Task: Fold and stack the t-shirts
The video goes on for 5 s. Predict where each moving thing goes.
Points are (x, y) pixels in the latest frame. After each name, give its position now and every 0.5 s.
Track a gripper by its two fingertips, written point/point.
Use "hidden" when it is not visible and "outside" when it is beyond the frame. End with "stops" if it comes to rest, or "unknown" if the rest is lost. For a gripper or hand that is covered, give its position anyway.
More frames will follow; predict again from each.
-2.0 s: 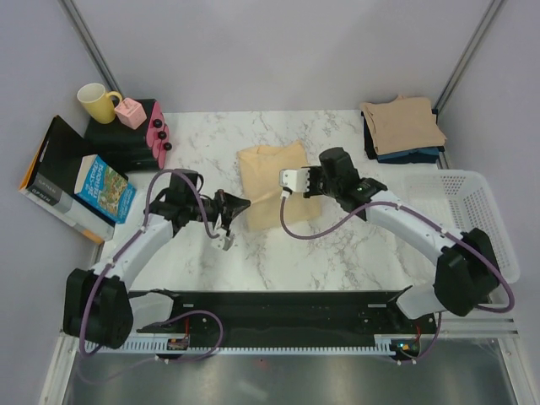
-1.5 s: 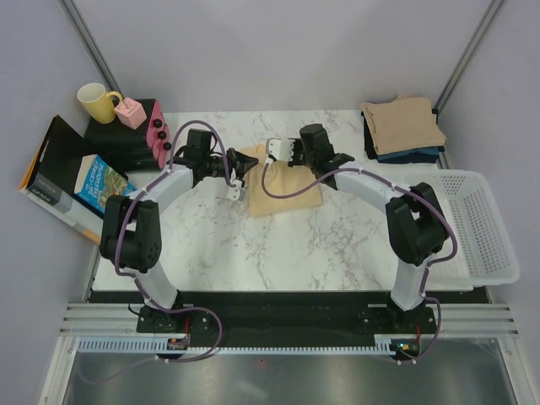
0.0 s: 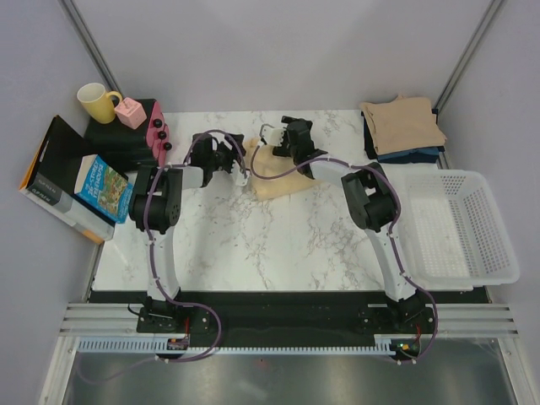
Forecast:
pale yellow t-shirt: (281, 169) (280, 168) (278, 165) (278, 165) (278, 165) (278, 165) (278, 165) (278, 165) (278, 166) (273, 167) (266, 166)
robot's left gripper: (244, 137)/(240, 153) (235, 130)/(233, 150) (262, 186)/(254, 206) (274, 178)/(274, 178) (281, 178)/(281, 178) (279, 175)/(279, 175) (265, 144)/(266, 147) (269, 127)/(269, 145) (280, 131)/(277, 148) (273, 155)/(268, 170) (268, 143)/(262, 157)
robot's right gripper: (295, 141)/(302, 119) (318, 130)/(328, 108) (340, 186)/(339, 161) (329, 154)/(329, 154) (319, 152)/(319, 152) (351, 125)/(351, 125) (331, 139)/(347, 124) (321, 138)/(335, 131) (328, 145)/(339, 145) (335, 133)/(347, 132) (335, 139)/(347, 138)

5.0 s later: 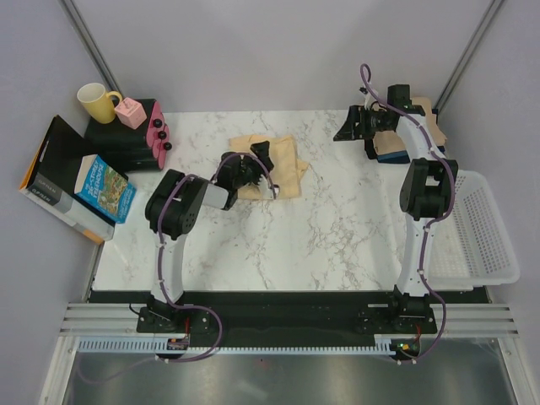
robot's left gripper: (271, 143)/(266, 157) (308, 170)/(302, 184) (300, 190)/(290, 207) (302, 183)/(294, 201) (304, 185)/(296, 202) (301, 181)/(295, 200) (290, 184)/(287, 201) (286, 195)/(286, 195) (286, 189)/(286, 189) (287, 184)/(287, 184) (286, 177)/(286, 177)
robot's right gripper: (335, 139)/(347, 138) (321, 143)/(331, 147) (316, 138)/(325, 142) (314, 141)/(322, 146) (316, 140)/(323, 144) (319, 138)/(326, 143) (319, 135)/(327, 140) (319, 136)/(326, 141) (311, 152)/(316, 161) (303, 169)/(307, 180) (295, 162)/(299, 173)

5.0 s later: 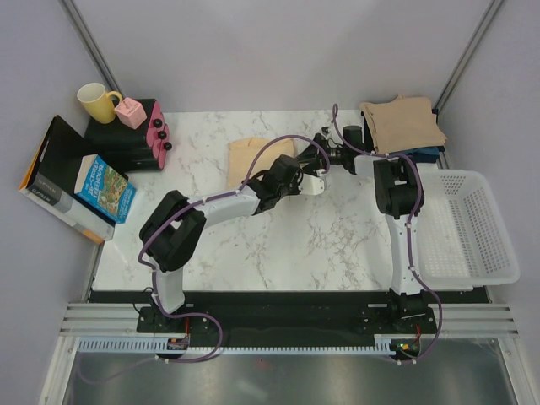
pale yellow t-shirt: (263, 167) (263, 167) (263, 167) (273, 167) (284, 166) (294, 165) (313, 161) (338, 140) (356, 131) (374, 123) (386, 121)
robot's left gripper: (286, 176)/(286, 176) (285, 176)/(285, 176) (285, 177)/(285, 177) (288, 168)/(291, 191) (253, 152)/(263, 178) (237, 160)/(247, 185) (236, 167)/(245, 192) stops
robot's right gripper: (294, 162)/(298, 174) (291, 151)/(293, 164) (287, 157)/(289, 170) (286, 171)/(286, 171) (294, 176)/(294, 176) (315, 155)/(315, 155) (337, 150)/(337, 150) (359, 118)/(359, 118) (383, 104)/(383, 104) (399, 93)/(399, 93) (436, 101)/(436, 101)

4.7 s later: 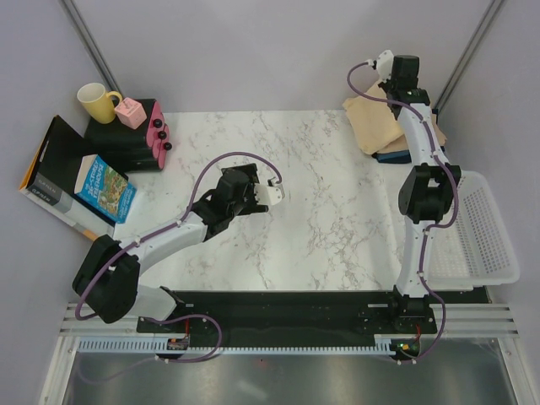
pale yellow t-shirt: (380, 121) (389, 122) (399, 123) (406, 123) stops
robot's left gripper: (239, 168)/(247, 194) (239, 168)/(247, 194) (238, 171)/(246, 197) (240, 169)/(247, 196) (244, 164)/(250, 190) (245, 164)/(250, 191) (248, 156)/(254, 183) (245, 156)/(252, 182) (247, 117)/(266, 143) (251, 127)/(276, 151) (219, 149)/(246, 166)
robot's right gripper: (409, 92)/(409, 92) (438, 122)/(438, 122) (426, 137)/(448, 127) (440, 112)/(465, 105) (421, 130)/(421, 130) (430, 138)/(430, 138) (393, 119)/(393, 119) (382, 131)/(382, 131) (363, 104)/(394, 89) (333, 130)/(364, 118) (344, 166)/(374, 154)

